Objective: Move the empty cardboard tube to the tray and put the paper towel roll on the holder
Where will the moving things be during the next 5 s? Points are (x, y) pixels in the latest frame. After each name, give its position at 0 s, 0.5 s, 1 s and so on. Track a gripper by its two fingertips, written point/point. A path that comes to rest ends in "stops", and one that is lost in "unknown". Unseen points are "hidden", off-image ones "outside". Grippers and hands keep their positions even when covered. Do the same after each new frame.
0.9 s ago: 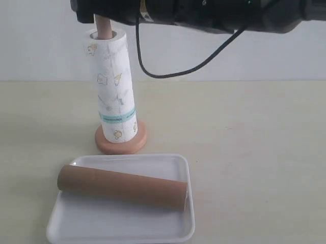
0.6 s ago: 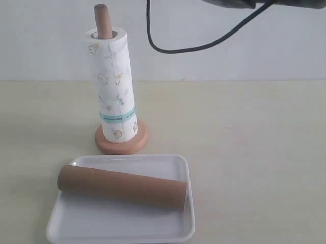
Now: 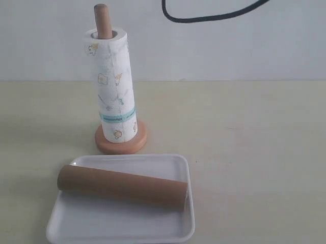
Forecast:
robot's right gripper: outside (211, 38)/(211, 38) (215, 42)/(216, 42) (205, 77)/(206, 76) (194, 110)/(195, 110) (263, 123)/(264, 123) outside outside outside outside outside

